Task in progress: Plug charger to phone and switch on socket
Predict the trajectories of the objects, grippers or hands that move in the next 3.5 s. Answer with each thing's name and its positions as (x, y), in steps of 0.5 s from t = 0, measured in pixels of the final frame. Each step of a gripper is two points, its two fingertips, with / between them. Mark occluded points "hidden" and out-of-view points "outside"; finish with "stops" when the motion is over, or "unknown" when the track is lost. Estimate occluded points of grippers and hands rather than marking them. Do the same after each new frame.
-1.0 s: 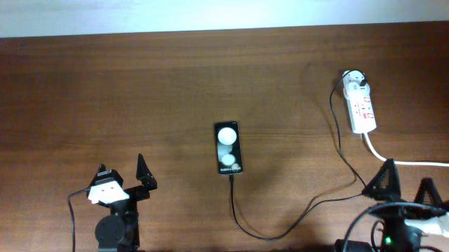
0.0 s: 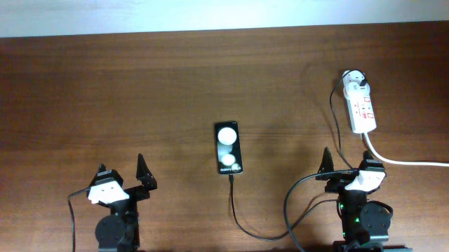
robot's left gripper: (104, 165)/(139, 155) (104, 165)/(139, 155) (114, 160)/(152, 159) stops

